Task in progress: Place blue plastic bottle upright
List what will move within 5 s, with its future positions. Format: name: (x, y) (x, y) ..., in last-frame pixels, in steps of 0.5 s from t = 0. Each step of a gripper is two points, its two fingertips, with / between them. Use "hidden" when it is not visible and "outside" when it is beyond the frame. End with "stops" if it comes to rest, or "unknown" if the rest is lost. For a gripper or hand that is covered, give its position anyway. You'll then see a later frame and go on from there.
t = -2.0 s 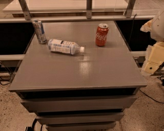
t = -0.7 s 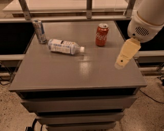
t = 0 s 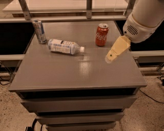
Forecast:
robot gripper with yellow fingers: (108, 62)/(140, 35) (103, 59)/(141, 42) (101, 58)/(141, 43) (94, 51)/(135, 46) (87, 45)/(130, 48) (81, 39)/(124, 51) (78, 36)/(117, 55) (76, 33)/(111, 56) (77, 32)/(110, 57) (68, 31)/(100, 57) (60, 30)/(90, 57)

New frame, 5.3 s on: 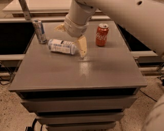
robot gripper with yellow fingers: (54, 29)/(83, 57) (53, 30)/(81, 57) (51, 29)/(77, 57) (50, 29)/(77, 56) (50, 31)/(78, 55) (50, 32)/(80, 54) (53, 32)/(82, 54) (55, 34)/(86, 53) (57, 35)/(88, 53) (59, 34)/(89, 54) (66, 35)/(93, 56)

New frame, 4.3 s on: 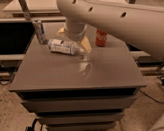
robot gripper with yellow fingers: (57, 34)/(88, 53) (63, 34)/(92, 55) (65, 35)/(93, 56) (65, 35)/(93, 56) (65, 35)/(94, 55) (65, 36)/(95, 54) (66, 37)/(96, 54) (67, 38)/(98, 54) (66, 39)/(96, 57) (64, 40)/(93, 60) (62, 41)/(90, 62)

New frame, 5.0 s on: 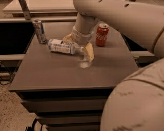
robot gripper with yellow fingers: (62, 41)/(90, 62) (62, 41)/(83, 60) (62, 41)/(81, 60) (61, 41)/(82, 60) (61, 41)/(82, 60) (62, 41)/(83, 60) (62, 39)/(87, 59) (62, 36)/(88, 58) (61, 32)/(86, 56) (62, 32)/(86, 58) (65, 39)/(82, 57)

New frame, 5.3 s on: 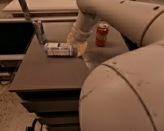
clear plastic bottle with blue label: (63, 49) (61, 52) (59, 55) (58, 57) (59, 59) (64, 60) (68, 62) (70, 63) (70, 64) (69, 65) (69, 65)
robot gripper with yellow fingers: (68, 45)/(78, 56) (68, 46)/(76, 55) (67, 47)/(74, 53) (65, 47)/(74, 52) (65, 47)/(74, 51) (68, 48)/(77, 52) (71, 49)/(80, 53) (72, 50)/(81, 53) (70, 50)/(83, 55) (66, 49)/(84, 56) (60, 44)/(93, 56)

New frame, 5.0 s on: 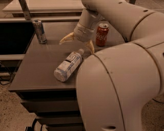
robot gripper with yellow fingers: (60, 44)/(93, 56) (58, 44)/(93, 57) (58, 44)/(94, 57) (58, 44)/(93, 57) (59, 45)/(93, 59) (57, 45)/(92, 57) (54, 44)/(92, 54) (54, 45)/(92, 54) (55, 47)/(92, 56) (56, 50)/(93, 59) (56, 53)/(95, 62)

